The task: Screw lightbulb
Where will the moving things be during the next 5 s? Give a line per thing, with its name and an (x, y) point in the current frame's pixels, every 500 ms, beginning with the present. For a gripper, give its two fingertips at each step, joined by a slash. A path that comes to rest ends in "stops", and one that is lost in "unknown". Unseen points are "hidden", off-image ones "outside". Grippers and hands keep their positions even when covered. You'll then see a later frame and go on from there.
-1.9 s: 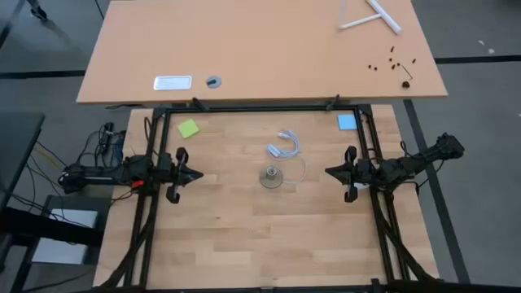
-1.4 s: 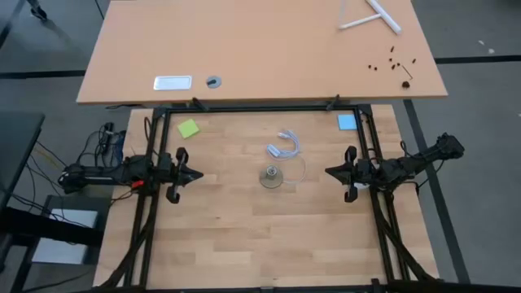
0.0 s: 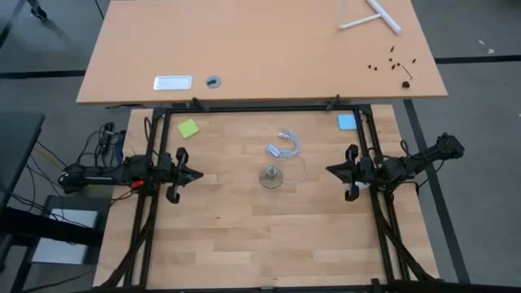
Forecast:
robot's right gripper: (326, 168)/(326, 167) (331, 162)/(331, 161) (333, 158)/(333, 155) (323, 174)/(323, 170) (332, 194)/(331, 187) (350, 198)/(347, 188) (353, 196)/(349, 185) (352, 196)/(349, 186) (340, 194)/(337, 188) (352, 194)/(348, 185) (350, 196)/(346, 187)

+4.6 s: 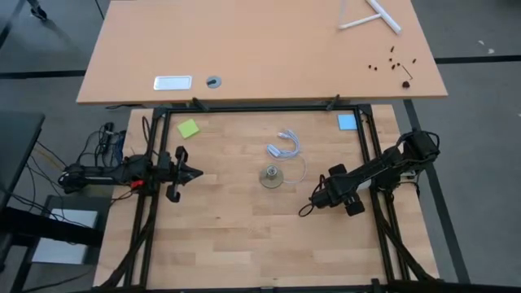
white light bulb: (359, 185) (359, 185) hidden hidden hidden (356, 179) (355, 178) (354, 176) (352, 178) (348, 183) hidden
robot's right gripper: (351, 195)/(346, 185) (350, 196)/(346, 187) (356, 193)/(353, 184) (346, 194)/(346, 184) (363, 176)/(363, 175) (365, 175)/(365, 174) (365, 173)/(365, 173) (355, 166)/(355, 166) (334, 166)/(334, 165) (343, 189)/(346, 183) (346, 207)/(348, 196)

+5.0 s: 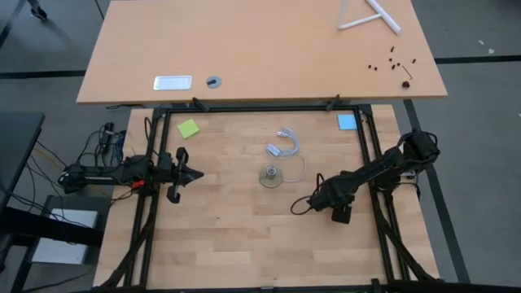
robot's left gripper: (203, 176)/(203, 176) (203, 175)/(203, 175) (200, 171)/(200, 172) (206, 163)/(206, 166) (214, 164)/(213, 166) stops
robot's right gripper: (346, 207)/(348, 196) (333, 209)/(335, 202) (302, 202)/(304, 194) (267, 171)/(270, 163) (269, 165)/(273, 158) (269, 169)/(272, 162) (267, 171)/(270, 164) stops

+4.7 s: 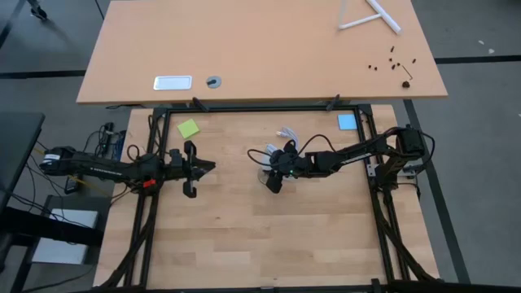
robot's left gripper: (216, 164)/(216, 166) (216, 164)/(216, 166) (216, 164)/(216, 167) (216, 164)/(216, 167) (216, 165)/(216, 167) (216, 165)/(216, 167) (216, 165)/(216, 167) (228, 165)/(229, 165) (251, 162)/(251, 162) (267, 171)/(267, 171) (269, 166)/(269, 166)
robot's right gripper: (264, 171)/(269, 162) (266, 167)/(271, 159) (266, 167)/(271, 158) (266, 166)/(272, 158) (266, 168)/(272, 158) (271, 168)/(278, 156) (274, 169)/(280, 155) (287, 154)/(288, 152) (286, 146)/(286, 146) (279, 142)/(279, 142) (274, 144)/(274, 144)

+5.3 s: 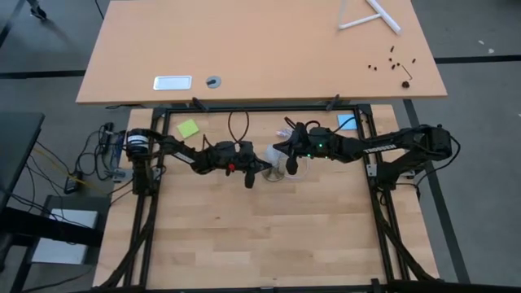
white light bulb: (274, 157) (274, 157) (274, 158) (274, 159) (274, 159) (275, 159) (275, 159) (274, 161) (276, 164) (278, 167) (279, 168)
robot's left gripper: (272, 166)/(272, 166) (272, 167)/(272, 167) (272, 167)/(272, 167) (271, 168)/(271, 168) (271, 168)/(271, 168) (262, 156)/(262, 156) (266, 152)/(266, 152) (268, 153)/(268, 153) (270, 157)/(270, 157) stops
robot's right gripper: (274, 145)/(274, 145) (272, 144)/(272, 143) (273, 148)/(273, 147) (276, 152)/(276, 152) (278, 156)/(278, 155) (288, 145)/(288, 145) (281, 148)/(281, 148) (280, 152)/(280, 152) (280, 153)/(280, 152) (280, 154)/(280, 154) (285, 144)/(286, 143)

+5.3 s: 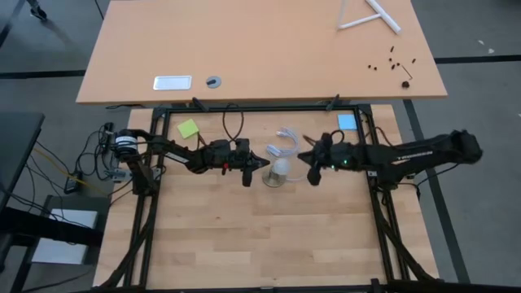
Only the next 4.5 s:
robot's left gripper: (270, 163)/(270, 163) (269, 164)/(269, 164) (269, 165)/(269, 165) (267, 173)/(267, 173) (268, 173)/(268, 173) (269, 171)/(269, 171) (268, 169)/(268, 169) (268, 169)/(268, 169) (265, 164)/(265, 164) (263, 171)/(263, 172)
robot's right gripper: (297, 157)/(298, 155) (290, 166)/(290, 166) (287, 164)/(287, 163) (288, 172)/(288, 170) (284, 169)/(285, 169) (284, 167)/(285, 166) (286, 166)/(286, 165) (284, 167)/(285, 167) (287, 161)/(289, 155) (282, 161)/(285, 149)

